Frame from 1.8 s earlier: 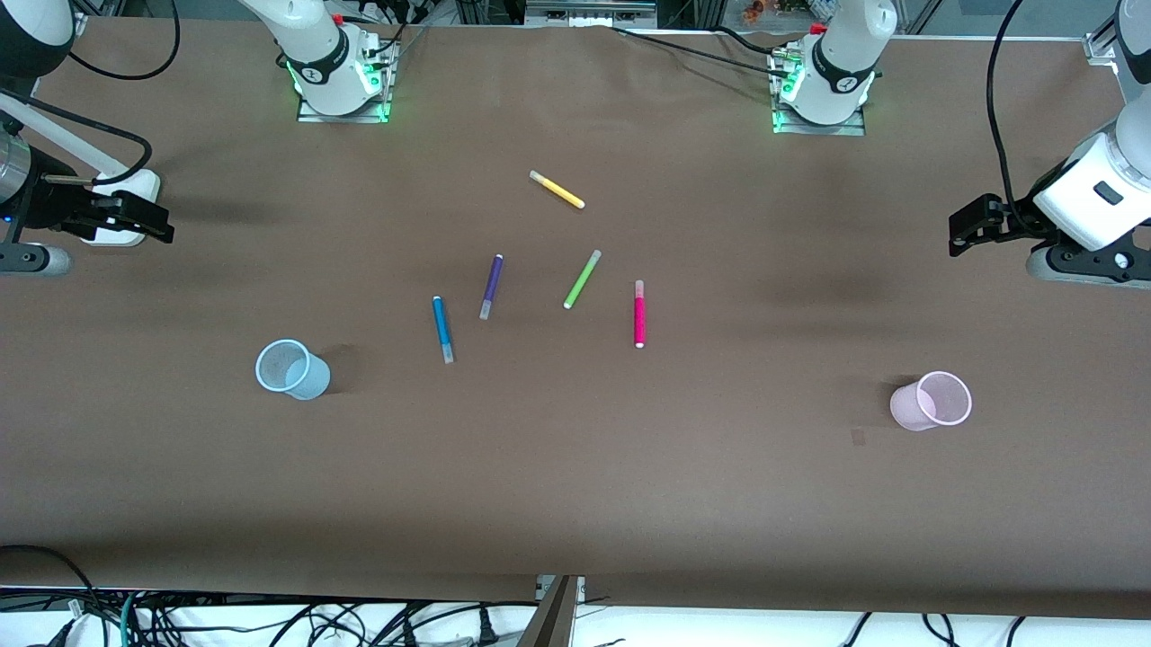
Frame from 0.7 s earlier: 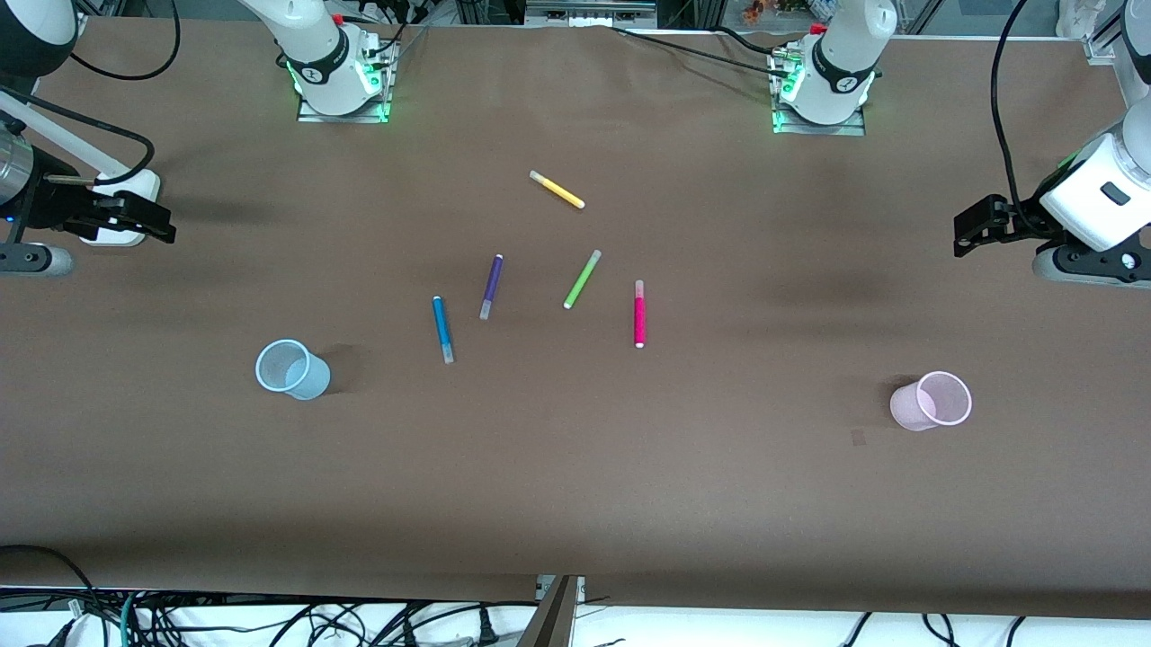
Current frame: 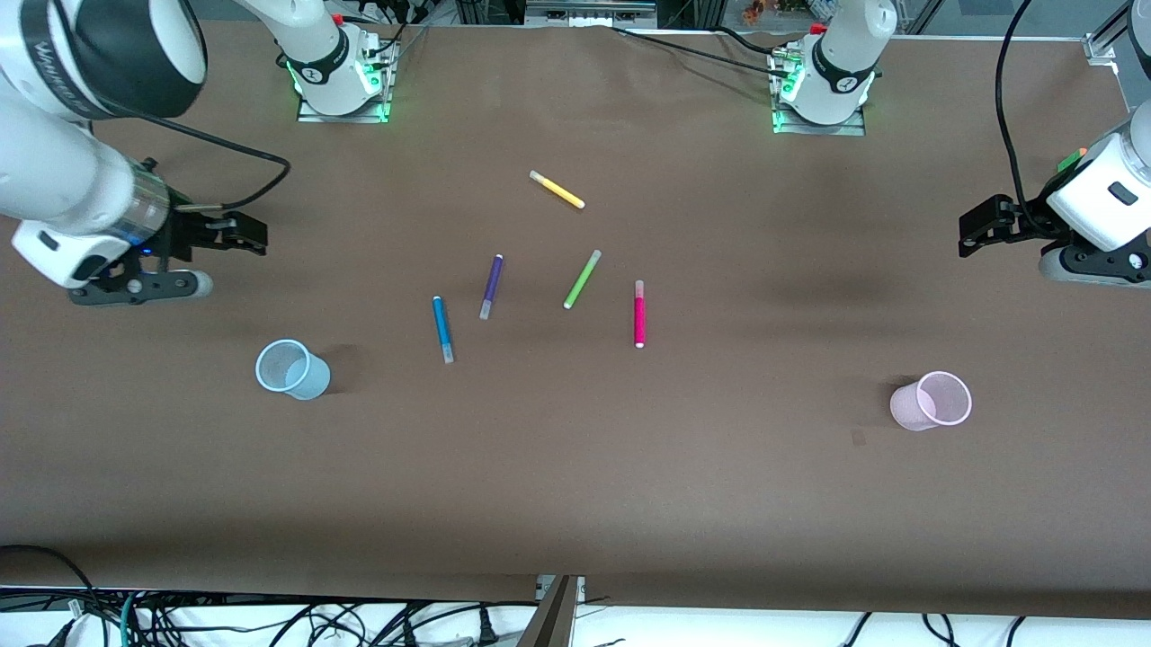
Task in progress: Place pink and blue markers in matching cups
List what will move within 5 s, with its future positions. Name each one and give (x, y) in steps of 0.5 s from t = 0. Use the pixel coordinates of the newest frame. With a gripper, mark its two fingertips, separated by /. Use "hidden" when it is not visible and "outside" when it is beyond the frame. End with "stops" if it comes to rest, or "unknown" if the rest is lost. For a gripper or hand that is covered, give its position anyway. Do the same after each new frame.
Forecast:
blue marker: (442, 329) (442, 329) (442, 329) (442, 329) (442, 329) hidden hidden hidden hidden (356, 365) (340, 359)
robot's left gripper: (964, 250)/(1040, 256) (964, 251)/(1041, 258) (974, 269)/(1053, 277) (970, 280)/(1047, 286) (964, 278)/(1039, 286) (897, 288)/(967, 300) (809, 310)/(873, 320) (708, 329)/(766, 335) (654, 338)/(707, 341) (639, 342)/(688, 345) (632, 330)/(676, 332)
robot's right gripper: (191, 254)/(259, 249) (278, 296)/(340, 284) (354, 341)/(408, 328) (403, 356)/(452, 344) (416, 354)/(462, 343) (429, 353)/(458, 345) (441, 353)/(450, 351) (421, 368)/(431, 363) (370, 374)/(379, 365) (353, 370)/(359, 360) (334, 363)/(339, 353)

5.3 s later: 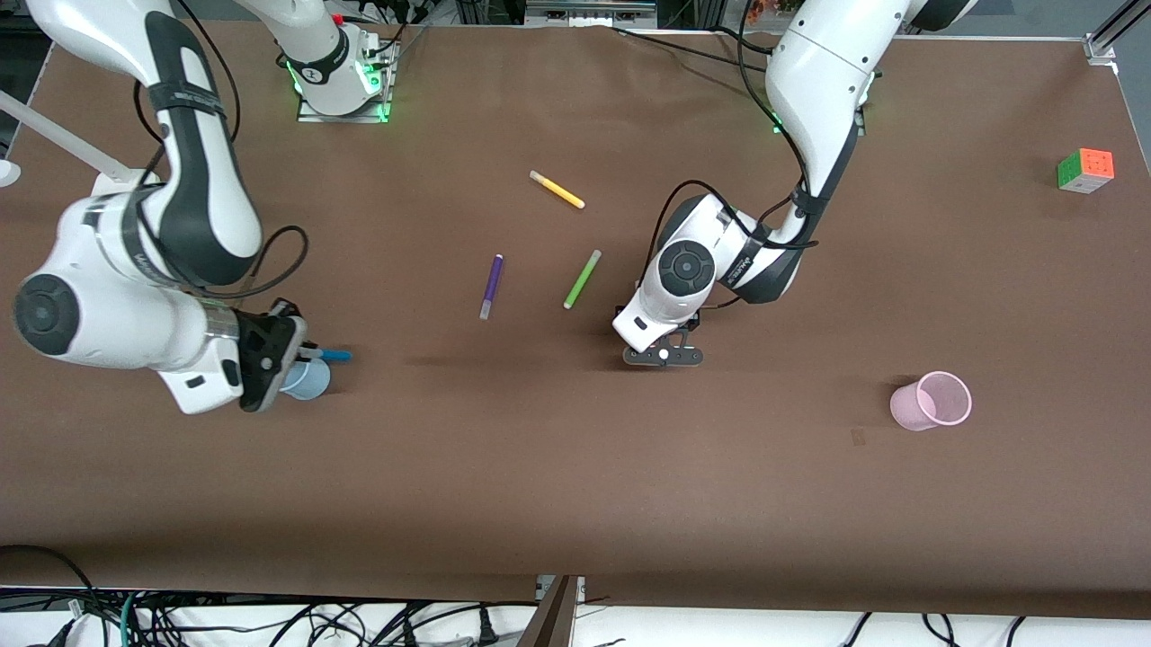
blue marker: (324, 354) (270, 351) (252, 356) (260, 371) (277, 369) (290, 364) (290, 374) stops
pink marker: hidden hidden hidden hidden (754, 323) (839, 337) (907, 344) (937, 344) (947, 346) (954, 356) (948, 368)
robot's left gripper: (629, 327)/(668, 328) (635, 328)/(666, 328) (645, 329)/(653, 330) (673, 335)/(681, 334) (741, 343)/(750, 341) (851, 358)/(856, 355) (920, 368)/(921, 365) (945, 365)/(942, 360) (958, 368)/(955, 362) (953, 371)/(951, 364) (960, 386)/(958, 379)
robot's right gripper: (304, 356)/(309, 346) (248, 352)/(252, 342) (227, 353)/(231, 343) (239, 376)/(244, 366) (245, 387)/(256, 364) (212, 395)/(250, 348) (185, 360)/(241, 330) (171, 321)/(233, 313) (157, 247)/(224, 243) (117, 210)/(188, 208) (107, 197)/(179, 196)

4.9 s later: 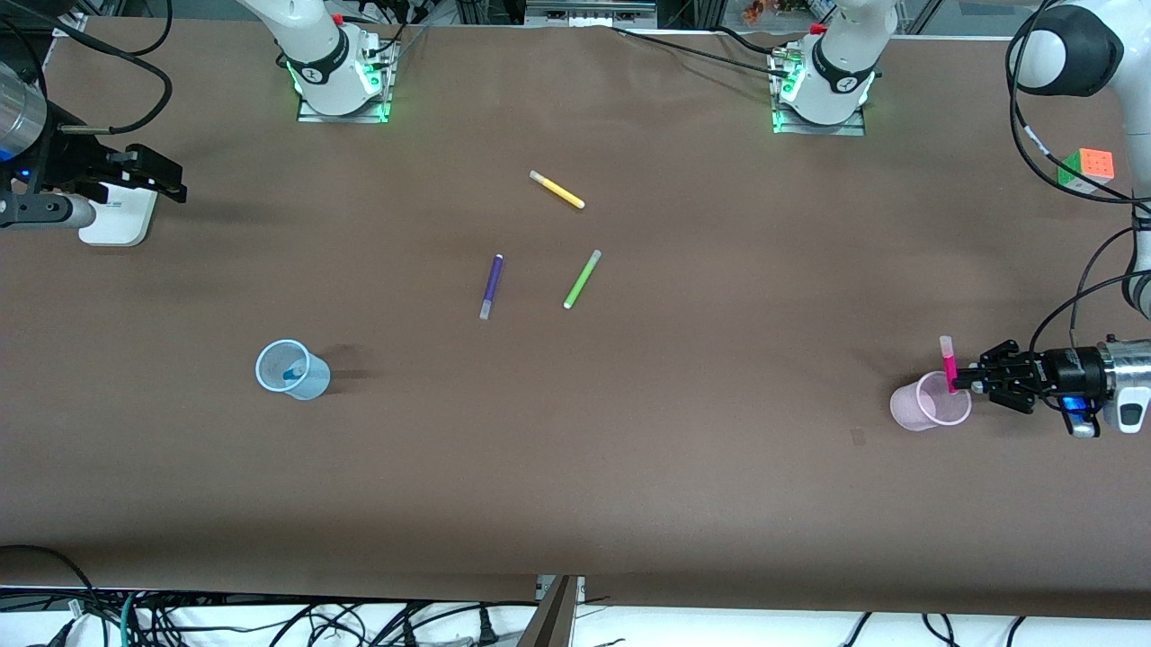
pink marker: (950, 367) (944, 372) (938, 380) (932, 391) stops
robot's left gripper: (956, 383)/(954, 376) (949, 389)/(947, 382) (949, 393)/(947, 382) (960, 401)/(956, 375) (1011, 367)/(1025, 344) (950, 293)/(993, 280) (889, 267)/(958, 256) (878, 251)/(948, 245) (919, 229)/(990, 230) stops

